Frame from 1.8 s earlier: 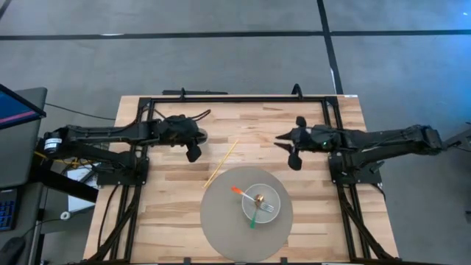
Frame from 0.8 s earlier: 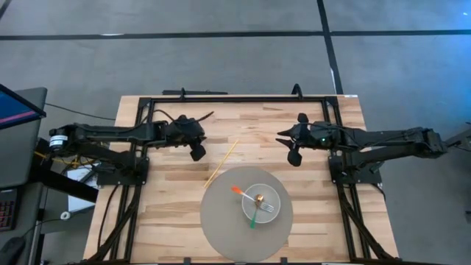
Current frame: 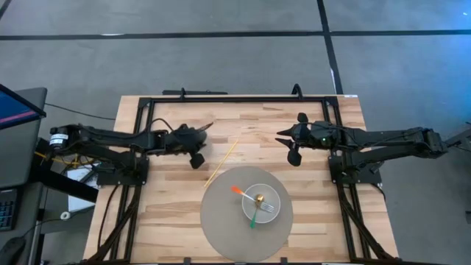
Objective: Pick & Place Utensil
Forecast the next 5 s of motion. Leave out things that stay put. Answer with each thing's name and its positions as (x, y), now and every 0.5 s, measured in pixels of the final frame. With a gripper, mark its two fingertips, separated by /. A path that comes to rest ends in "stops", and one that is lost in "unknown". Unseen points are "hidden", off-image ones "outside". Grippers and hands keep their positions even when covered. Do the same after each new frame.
gray cup: (198, 140) (217, 163) (220, 180) (222, 182) stops
robot's left gripper: (205, 143)/(205, 144) (217, 166)/(217, 167) (221, 180)/(221, 181) (224, 182)/(224, 184) (226, 185)/(226, 189) (224, 179)/(224, 184) (210, 175)/(210, 180) (201, 171)/(203, 175) (203, 169)/(205, 173) (205, 176)/(207, 180) (208, 179)/(210, 182)
robot's right gripper: (275, 139)/(276, 134) (275, 139)/(276, 134) (275, 140)/(276, 135) (275, 140)/(276, 135) (275, 140)/(276, 135) (275, 140)/(276, 135) (275, 143)/(276, 138) (275, 143)/(276, 138) (274, 150)/(275, 145) stops

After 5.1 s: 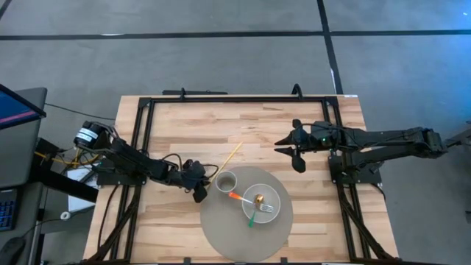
yellow chopsticks: (223, 165) (223, 165) (224, 166) (230, 164) (230, 139) (233, 145) (235, 150) (237, 152) (238, 152) (239, 155) (242, 163)
robot's left gripper: (209, 179)/(210, 183) (209, 179)/(211, 183) (207, 179)/(209, 184) (208, 175)/(208, 175) (206, 156)/(206, 156) (210, 164)/(210, 164) (212, 166)/(212, 166) (212, 165)/(212, 165) (212, 163)/(212, 163) stops
robot's right gripper: (275, 150)/(275, 145) (275, 150)/(275, 145) (275, 150)/(275, 145) (275, 150)/(275, 145) (272, 149)/(273, 144) (249, 142)/(249, 137) (246, 152)/(245, 146) (246, 150)/(246, 148) (246, 149)/(246, 149) (246, 150)/(246, 150) (243, 161)/(243, 161)

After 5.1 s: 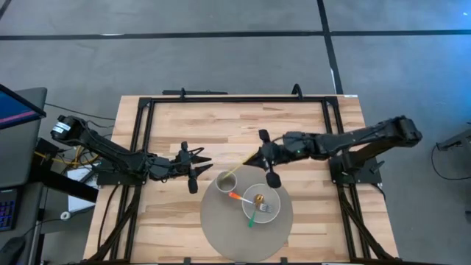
yellow chopsticks: (242, 165) (242, 169) (238, 171) (239, 174) stops
robot's left gripper: (212, 160)/(213, 165) (212, 160)/(213, 165) (212, 160)/(213, 165) (212, 160)/(213, 165) (209, 156)/(210, 161) (185, 142)/(186, 147) (183, 151)/(183, 156) (178, 130)/(179, 134) (179, 128)/(180, 129) (183, 134)/(183, 134) (176, 130)/(177, 130)
robot's right gripper: (244, 164)/(244, 164) (245, 169)/(245, 169) (240, 171)/(239, 166) (244, 173)/(243, 165) (270, 163)/(268, 155) (287, 159)/(285, 151) (310, 155)/(308, 147) (317, 155)/(315, 148) (311, 157)/(310, 150) (302, 162)/(301, 155) (299, 163)/(298, 156)

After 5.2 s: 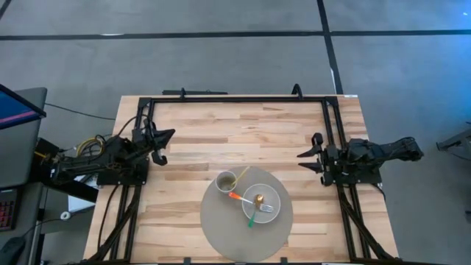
robot's left gripper: (174, 130)/(174, 130) (177, 132)/(177, 132) (177, 132)/(177, 132) (177, 132)/(177, 132) (177, 132)/(177, 132) (177, 132)/(177, 132) (177, 132)/(177, 132) (177, 132)/(177, 132) (179, 133)/(179, 133) (184, 136)/(184, 136) (184, 135)/(184, 136)

